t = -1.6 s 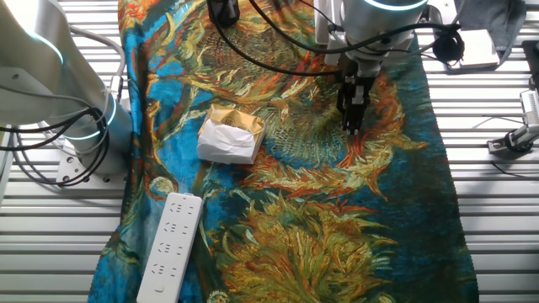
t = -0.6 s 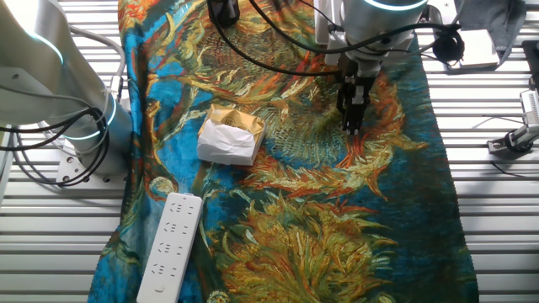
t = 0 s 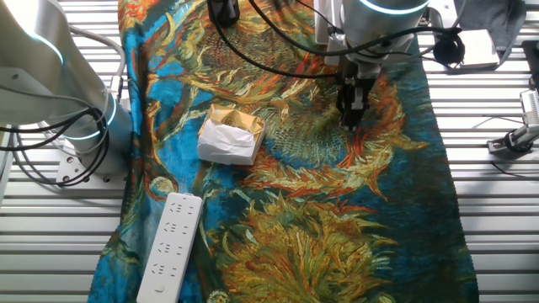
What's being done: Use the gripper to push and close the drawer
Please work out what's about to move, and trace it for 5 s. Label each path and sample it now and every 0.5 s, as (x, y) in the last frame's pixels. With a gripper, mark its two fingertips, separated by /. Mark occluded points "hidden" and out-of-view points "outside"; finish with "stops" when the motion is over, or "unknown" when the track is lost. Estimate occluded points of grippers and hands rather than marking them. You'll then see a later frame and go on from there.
black robot gripper: (350, 128)/(344, 109) (350, 122)/(345, 110) (349, 115)/(347, 112) (349, 115)/(347, 112) (349, 115)/(347, 112) (350, 115)/(347, 112) (353, 116)/(349, 113) (355, 117)/(351, 114) (390, 139)/(385, 136) (413, 151)/(408, 148) (420, 146)/(415, 143)

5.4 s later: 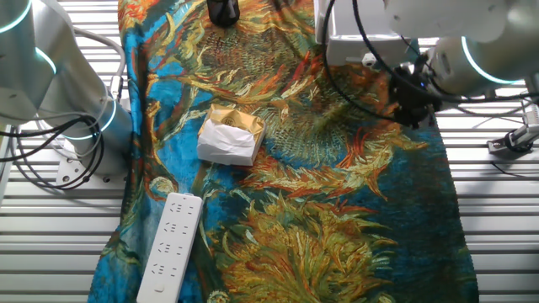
black robot gripper: (416, 127)/(411, 125) (413, 110)/(408, 108) (418, 95)/(413, 93) (416, 82)/(412, 80) (415, 76)/(410, 74) (411, 70)/(407, 67) (409, 66)/(405, 64) (410, 66)/(406, 63) (411, 64)/(407, 61) (413, 62)/(409, 60) (417, 61)/(413, 59)

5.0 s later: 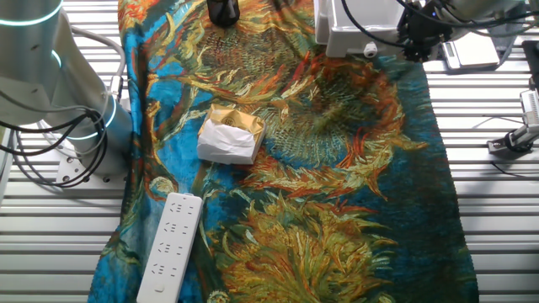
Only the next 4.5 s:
white plastic drawer: (366, 24) (366, 24) (366, 24) (366, 23) (364, 19) (362, 14) (360, 9) (359, 6) stops
black robot gripper: (417, 61)/(413, 59) (420, 61)/(416, 58) (419, 61)/(415, 59) (416, 64)/(412, 62) (412, 61)/(408, 59) (408, 54)/(404, 52) (404, 47)/(400, 45) (401, 42)/(396, 40) (400, 40)/(396, 37) (407, 41)/(403, 39)

